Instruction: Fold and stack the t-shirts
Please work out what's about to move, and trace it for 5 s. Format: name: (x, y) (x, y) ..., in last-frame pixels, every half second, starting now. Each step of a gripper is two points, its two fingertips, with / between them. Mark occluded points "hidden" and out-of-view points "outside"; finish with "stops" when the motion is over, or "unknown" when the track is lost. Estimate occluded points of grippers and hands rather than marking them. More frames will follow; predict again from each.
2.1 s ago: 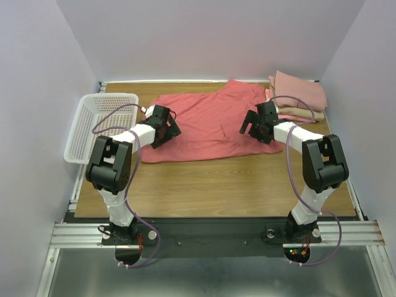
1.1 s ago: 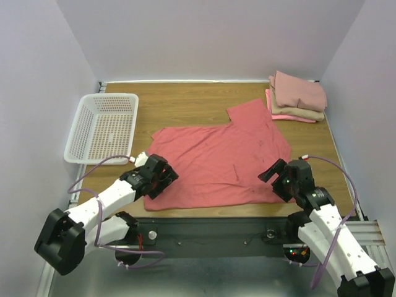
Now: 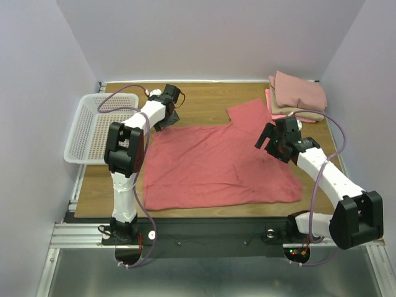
coral red t-shirt: (222, 162) (222, 162) (222, 162) (222, 162) (222, 162) (222, 163) (222, 164) (220, 171) (221, 177) (221, 179) (220, 181)
left gripper: (178, 119)/(157, 130) (178, 124)/(162, 132) (177, 124)/(165, 131) (176, 124)/(166, 131) (176, 124)/(166, 131) (176, 125)/(166, 132) (175, 129)/(165, 135) (175, 141)/(165, 146) (172, 154)/(162, 159) (170, 155)/(160, 160) (167, 159)/(157, 164)
right gripper: (257, 147)/(285, 161) (255, 146)/(285, 160) (250, 129)/(276, 140) (240, 102)/(259, 108) (238, 100)/(251, 104) (246, 107)/(253, 111) (253, 115)/(261, 118) (261, 136)/(269, 141) (265, 158)/(273, 163) (269, 160)/(276, 166) (269, 166)/(276, 172)

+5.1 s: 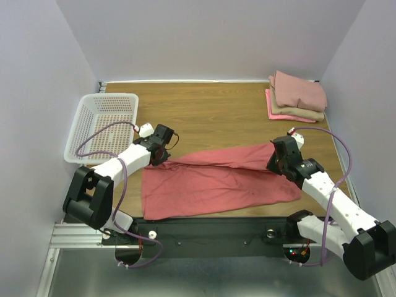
coral red t-shirt: (220, 181) (219, 183) (220, 184) (220, 185) (220, 185) (220, 185) (219, 185) (213, 171) (215, 157) (220, 154) (220, 153)
left gripper: (166, 160)/(156, 165) (163, 161)/(153, 168) (164, 174)/(149, 186) (171, 170)/(145, 192) (183, 160)/(156, 178) (188, 162)/(160, 178) (187, 163)/(160, 179) (191, 170)/(164, 186) (207, 185)/(179, 199) (212, 191)/(182, 204) (209, 201)/(182, 211)
right gripper: (269, 167)/(277, 173) (267, 167)/(276, 173) (264, 170)/(279, 179) (257, 173)/(285, 189) (249, 171)/(278, 183) (253, 176)/(282, 190) (250, 166)/(278, 179) (227, 135)/(251, 141) (206, 109)/(225, 111) (213, 109)/(232, 110) (236, 141)/(260, 148)

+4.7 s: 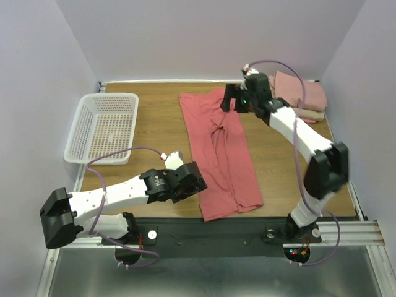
coral red t-shirt: (220, 153) (220, 153) (220, 153) (220, 153) (220, 153) (221, 155) (219, 143) (217, 135) (217, 132) stops
left gripper: (206, 187)/(176, 202) (211, 213)/(188, 219) (208, 217)/(193, 222) (207, 217)/(194, 222) (205, 218)/(193, 222) (203, 219)/(192, 222) (204, 184)/(195, 190) (198, 151)/(190, 157) (198, 142)/(187, 148) (199, 138)/(180, 147) (201, 137)/(174, 148)
right gripper: (224, 110)/(244, 112) (247, 169)/(275, 180) (249, 184)/(279, 197) (254, 196)/(277, 206) (256, 206)/(266, 208) (258, 205)/(267, 208) (253, 178)/(261, 181) (243, 145)/(251, 149) (239, 132)/(248, 137) (235, 130)/(252, 137) (232, 129)/(257, 139)

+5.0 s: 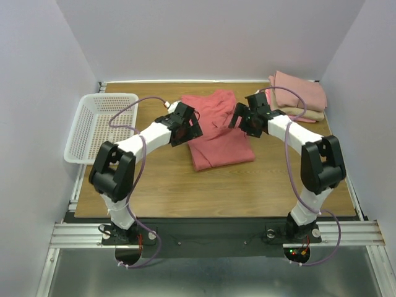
coral red t-shirt: (217, 130) (217, 130) (217, 130) (215, 133) (213, 143) (214, 146) (215, 137) (215, 130) (212, 125) (209, 123) (209, 123)
left gripper: (201, 134)/(174, 146) (200, 170)/(176, 179) (200, 167)/(184, 173) (196, 170)/(186, 174) (194, 182)/(186, 186) (195, 175)/(186, 179) (189, 148)/(181, 152) (186, 128)/(179, 131) (186, 121)/(170, 128) (183, 117)/(159, 128) (181, 137)/(156, 148)
right gripper: (231, 127)/(256, 137) (247, 155)/(273, 165) (249, 157)/(271, 166) (249, 161)/(264, 167) (252, 168)/(259, 171) (255, 157)/(262, 160) (249, 128)/(255, 132) (243, 106)/(250, 109) (232, 100)/(246, 105) (227, 101)/(246, 106) (231, 110)/(247, 110)

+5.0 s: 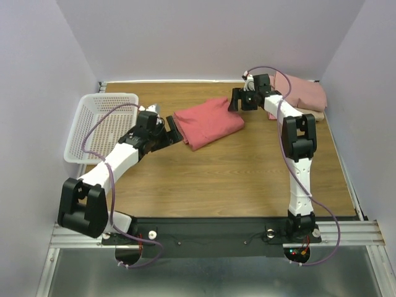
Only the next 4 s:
coral red t-shirt: (209, 123) (207, 123) (207, 125) (245, 112) (275, 96) (280, 85) (283, 80) (290, 86) (295, 92)
left gripper: (181, 139)/(156, 150) (175, 145)/(153, 156) (171, 147)/(150, 159) (169, 149)/(149, 161) stops
right gripper: (231, 110)/(247, 110) (227, 112)/(236, 114) (227, 114)/(233, 118) (254, 93)/(259, 98) (278, 75)/(283, 80) (286, 58)/(291, 64) (292, 51)/(297, 58) (307, 63)/(318, 69) (312, 82)/(344, 86)

